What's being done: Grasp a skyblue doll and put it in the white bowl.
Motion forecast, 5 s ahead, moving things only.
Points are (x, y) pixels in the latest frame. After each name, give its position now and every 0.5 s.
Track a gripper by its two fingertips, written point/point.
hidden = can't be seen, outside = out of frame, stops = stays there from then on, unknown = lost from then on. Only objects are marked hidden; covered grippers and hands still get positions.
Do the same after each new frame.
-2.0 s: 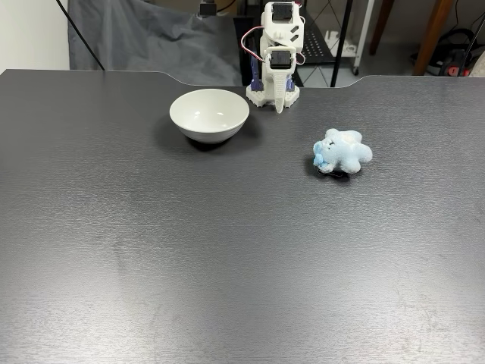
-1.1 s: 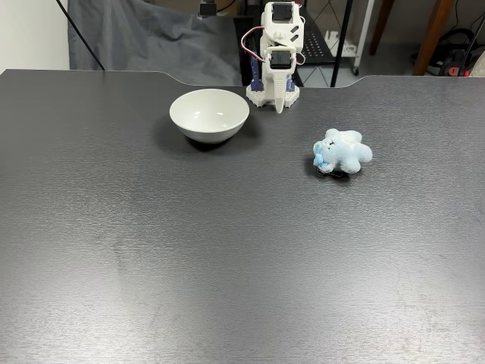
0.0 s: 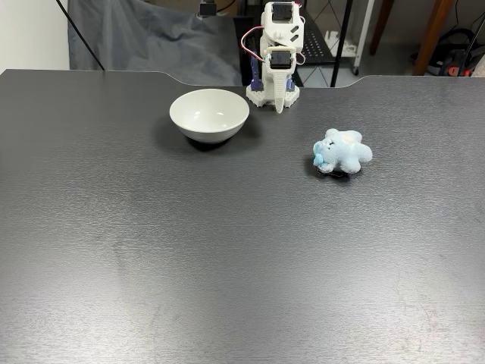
gripper: (279, 114)/(279, 114) (279, 114)/(279, 114) (279, 114)/(279, 114) (280, 110)/(280, 110) (290, 3)/(290, 3) outside outside (296, 10)/(296, 10) (286, 99)/(286, 99) (284, 98)/(284, 98) (375, 81)/(375, 81)

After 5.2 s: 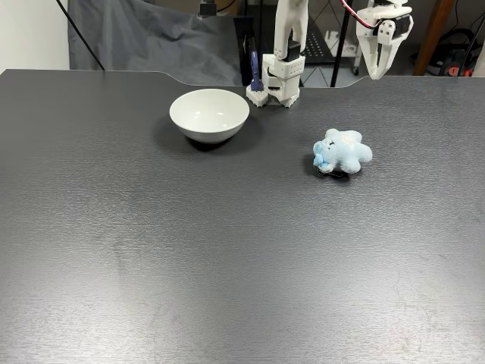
gripper: (376, 80)/(376, 80) (356, 93)/(382, 105) (338, 91)/(383, 127) (330, 104)/(366, 148) (330, 117)/(365, 163) (332, 122)/(367, 167) (333, 125)/(369, 169) (331, 133)/(364, 179) (312, 144)/(335, 193) (326, 141)/(358, 187) (326, 145)/(353, 183)

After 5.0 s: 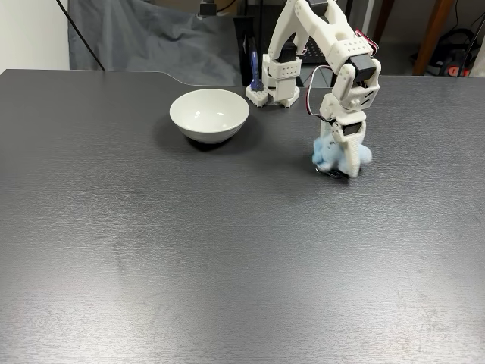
sky-blue plush doll: (341, 152) (351, 139) (319, 105) (263, 71) (210, 46) (210, 58) (210, 67) (204, 65) (200, 68) (202, 72) (205, 74)
gripper: (325, 146)/(350, 181) (324, 149)/(332, 160) (346, 115)/(356, 121) (182, 76)/(174, 78) (201, 59)/(197, 59) (201, 70)/(195, 74) (206, 76)/(200, 82) (204, 75)/(197, 80) (199, 70)/(180, 82) (200, 75)/(179, 90) (201, 78)/(192, 97)

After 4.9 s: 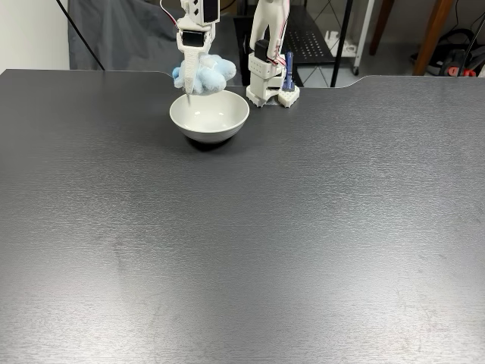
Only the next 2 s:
sky-blue plush doll: (205, 74) (205, 74) (206, 102) (208, 120) (208, 120)
gripper: (201, 78)/(191, 97) (201, 78)/(195, 97) (201, 71)/(191, 99) (189, 54)/(179, 70) (271, 12)/outside

